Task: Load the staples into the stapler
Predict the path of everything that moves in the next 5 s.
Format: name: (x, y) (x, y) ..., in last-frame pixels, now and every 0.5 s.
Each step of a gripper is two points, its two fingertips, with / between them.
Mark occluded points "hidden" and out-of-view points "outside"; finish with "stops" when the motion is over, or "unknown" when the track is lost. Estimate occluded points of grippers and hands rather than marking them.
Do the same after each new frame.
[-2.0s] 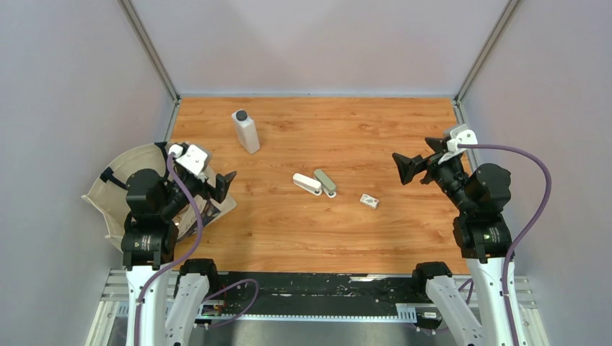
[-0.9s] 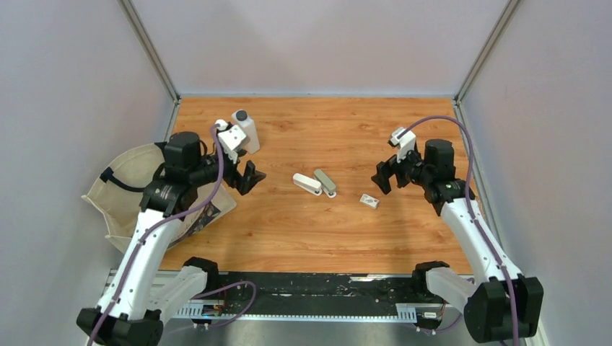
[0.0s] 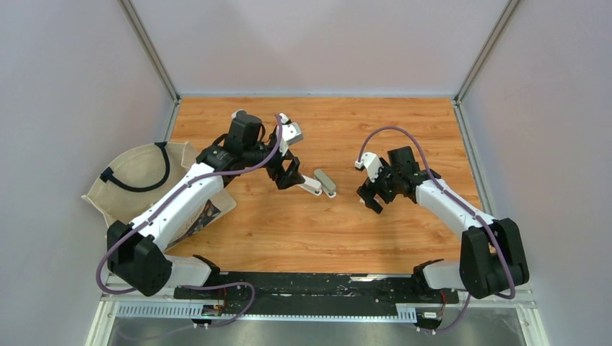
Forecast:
small white staple box: (369, 201) (369, 201) hidden (369, 201) (369, 200) (366, 194) (355, 191) (347, 192) (345, 189) (344, 189) hidden
robot's left gripper: (294, 158)/(305, 180) (288, 165)/(298, 188) (288, 170)/(298, 192) (289, 171)/(298, 193) (289, 173)/(298, 194) (294, 180)/(303, 198) (313, 176)/(322, 185) (325, 176)/(333, 179) (330, 182)/(338, 185) stops
robot's right gripper: (367, 205)/(380, 185) (369, 209)/(378, 192) (368, 209)/(374, 196) (370, 208)/(374, 199) (370, 206)/(373, 200) (367, 199)/(371, 192) (356, 196)/(359, 187) (348, 200)/(351, 191) (347, 195)/(350, 186) stops

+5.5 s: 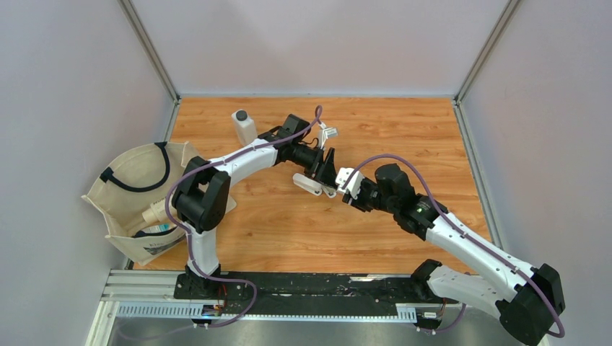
small white staple box: hidden hidden hidden hidden hidden (338, 207) (340, 217) (344, 219) (347, 221) hidden hidden
robot's left gripper: (333, 186)/(341, 189) (333, 187)/(341, 190) (333, 188)/(341, 190) (334, 189)/(341, 191) (335, 190)/(339, 191) (319, 175)/(325, 177) (291, 165)/(299, 170) (314, 176)/(315, 199) (334, 189)/(329, 214) (347, 198)/(340, 218) (349, 212)/(340, 230)
robot's right gripper: (345, 197)/(348, 188) (344, 197)/(348, 188) (344, 198)/(348, 188) (345, 199)/(348, 190) (345, 201)/(348, 191) (348, 214)/(350, 203) (351, 226)/(353, 212) (358, 205)/(366, 192) (356, 216)/(364, 208) (368, 208)/(378, 205) (368, 207)/(377, 205)

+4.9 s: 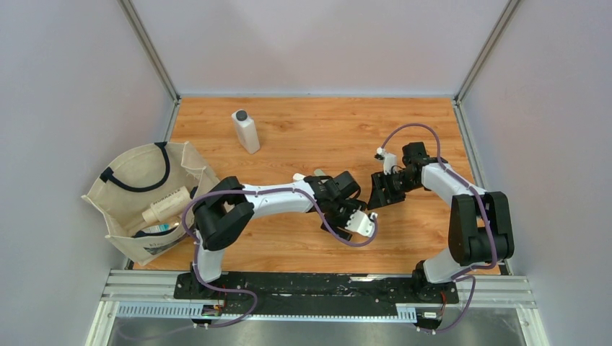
robot's left gripper: (349, 213)/(340, 232) (347, 209)/(340, 227) (347, 213)/(342, 224) (345, 214)/(343, 223) (344, 212)/(345, 222) (344, 213)/(346, 223) (340, 217)/(342, 226) (341, 217)/(343, 225) (347, 213)/(349, 221) (347, 206)/(349, 214) (348, 207)/(350, 215)
robot's right gripper: (368, 208)/(378, 205) (368, 207)/(377, 205) (368, 207)/(377, 205) (367, 207)/(376, 205) (360, 211)/(371, 209) (355, 210)/(367, 208) (353, 211)/(367, 208) (352, 210)/(366, 208) (353, 208)/(362, 210) stops

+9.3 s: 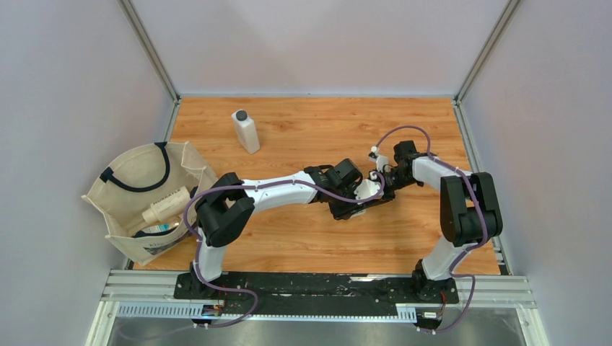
small white staple box: (360, 210) (361, 209) (363, 207) (370, 203) (387, 194) stops
robot's left gripper: (346, 210)/(349, 219) (345, 210)/(348, 220) (343, 205)/(349, 225) (335, 189)/(343, 210) (310, 178)/(320, 200) (285, 170)/(297, 191) (265, 173)/(277, 195) (288, 176)/(293, 198) (312, 172)/(309, 193) (313, 176)/(309, 196) (314, 179)/(310, 195)
robot's right gripper: (362, 206)/(362, 206) (363, 205)/(364, 205) (365, 205)/(365, 205) (382, 194)/(382, 194) (407, 191)/(412, 192) (407, 191)/(417, 192) (383, 187)/(396, 184) (353, 194)/(367, 184) (368, 180)/(384, 171) stops

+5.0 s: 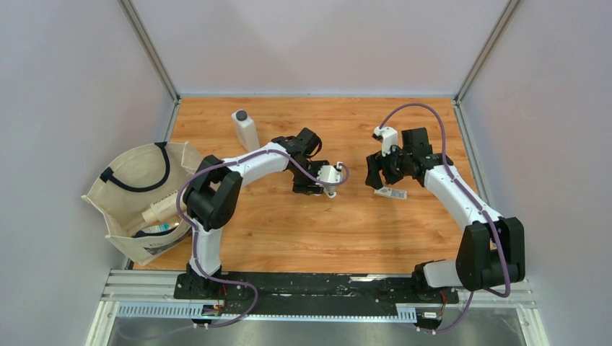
white stapler: (307, 184) (307, 185) (305, 197) (307, 206) (315, 211) (319, 213) (320, 214) (319, 216) (319, 215) stops
robot's left gripper: (313, 180)/(310, 195) (313, 184)/(311, 191) (311, 191)/(310, 199) (310, 203)/(311, 210) (320, 201)/(320, 210) (322, 202)/(321, 211) (323, 204)/(323, 213) (323, 207)/(323, 216) (324, 205)/(324, 214) stops
robot's right gripper: (367, 182)/(382, 174) (367, 182)/(382, 174) (361, 190)/(373, 179) (349, 199)/(357, 189) (335, 206)/(340, 201) (336, 211)/(340, 204) (339, 208)/(343, 192) (331, 214)/(332, 198) (328, 217)/(329, 204) (328, 218)/(328, 209) (328, 217)/(328, 213)

